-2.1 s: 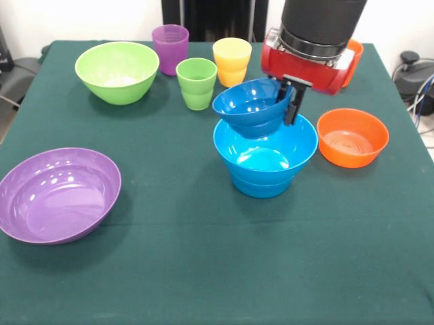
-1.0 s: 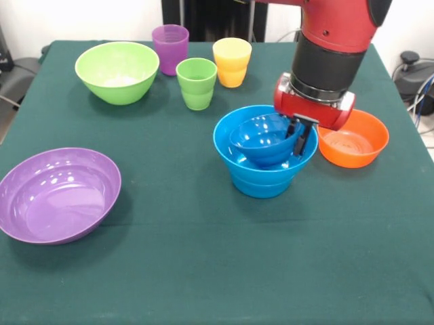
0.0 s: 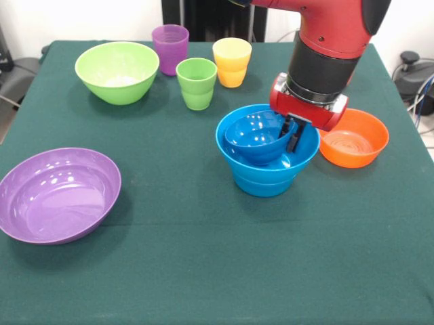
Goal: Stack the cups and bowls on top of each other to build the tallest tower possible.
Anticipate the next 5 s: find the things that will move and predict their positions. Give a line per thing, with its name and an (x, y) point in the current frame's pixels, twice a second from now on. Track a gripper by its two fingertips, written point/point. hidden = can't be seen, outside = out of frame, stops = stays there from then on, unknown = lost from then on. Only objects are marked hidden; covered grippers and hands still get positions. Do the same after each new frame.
gripper: (284, 150)/(284, 150) (280, 149)/(280, 149) (293, 154)/(269, 144) (292, 154)/(268, 144) (293, 149)/(268, 138) (305, 115)/(277, 103) (318, 81)/(288, 69) (345, 86)/(314, 75) (380, 104)/(350, 95) (396, 112)/(366, 103) (391, 132)/(363, 123)

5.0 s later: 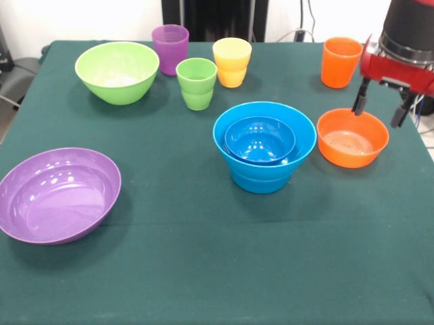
orange bowl: (353, 137) (353, 137) (351, 137) (348, 137) (347, 138) (346, 139) (345, 138) (343, 136) stops
gripper: (394, 124)/(366, 115) (381, 154)/(354, 144) (384, 165)/(358, 156) (395, 165)/(369, 155) (398, 166)/(372, 156) (400, 165)/(374, 155) (403, 163)/(377, 153) (395, 155)/(370, 145) (382, 143)/(359, 132) (379, 142)/(356, 131) (375, 150)/(353, 139)

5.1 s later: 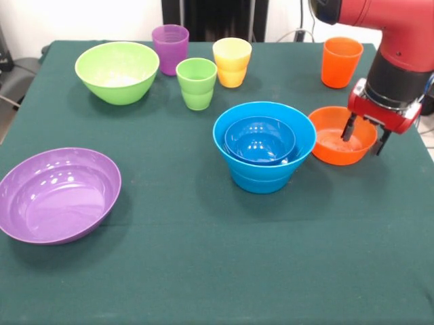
orange bowl: (342, 135) (344, 137) (342, 136) (342, 137) (342, 134) (346, 120) (358, 101) (366, 75) (354, 58) (331, 60) (307, 70)
gripper: (372, 154)/(351, 143) (370, 159)/(348, 148) (367, 158)/(356, 152) (365, 158)/(365, 158) (366, 156)/(366, 156) (372, 139)/(372, 139) (388, 122)/(388, 122) (405, 94)/(405, 94) (392, 72)/(392, 72) (367, 83)/(367, 83) (341, 96)/(341, 96)

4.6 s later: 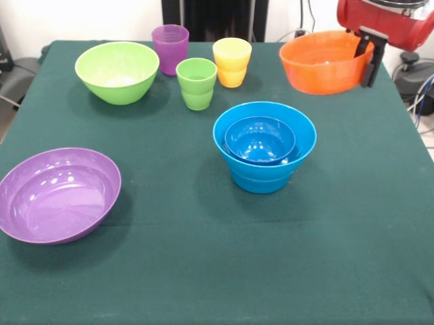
orange bowl: (326, 62) (302, 72) (283, 77) (266, 86) (258, 103) (255, 117) (254, 124) (256, 128) (265, 135) stops
gripper: (362, 85)/(362, 85) (338, 97)/(338, 97) (316, 103)/(316, 103) (300, 111)/(300, 111) (292, 130)/(292, 130) (286, 144)/(286, 144) (285, 149)/(285, 149) (292, 156)/(278, 148) (295, 163)/(272, 148) (297, 164)/(273, 149) (301, 162)/(276, 147)

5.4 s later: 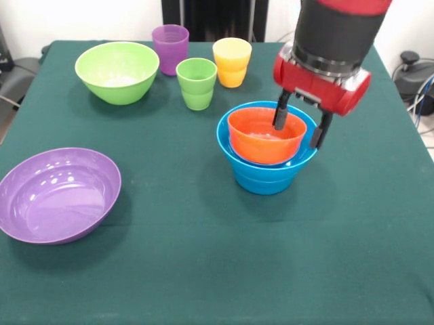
gripper: (312, 146)/(285, 132) (324, 118)/(293, 103) (309, 93)/(279, 78) (241, 78)/(214, 59) (148, 84)/(119, 64) (95, 146)/(61, 128) (115, 176)/(83, 160) (118, 160)/(86, 145) (124, 124)/(93, 109) (138, 101)/(109, 87) (163, 79)/(137, 66)

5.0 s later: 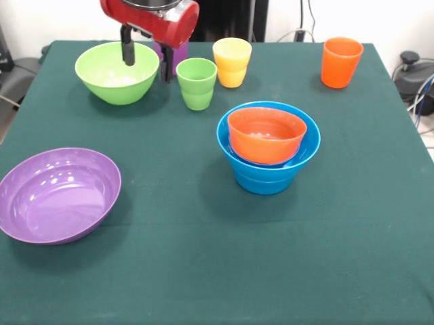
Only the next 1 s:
gripper: (163, 79)/(137, 66) (161, 68)/(137, 54) (153, 65)/(132, 52)

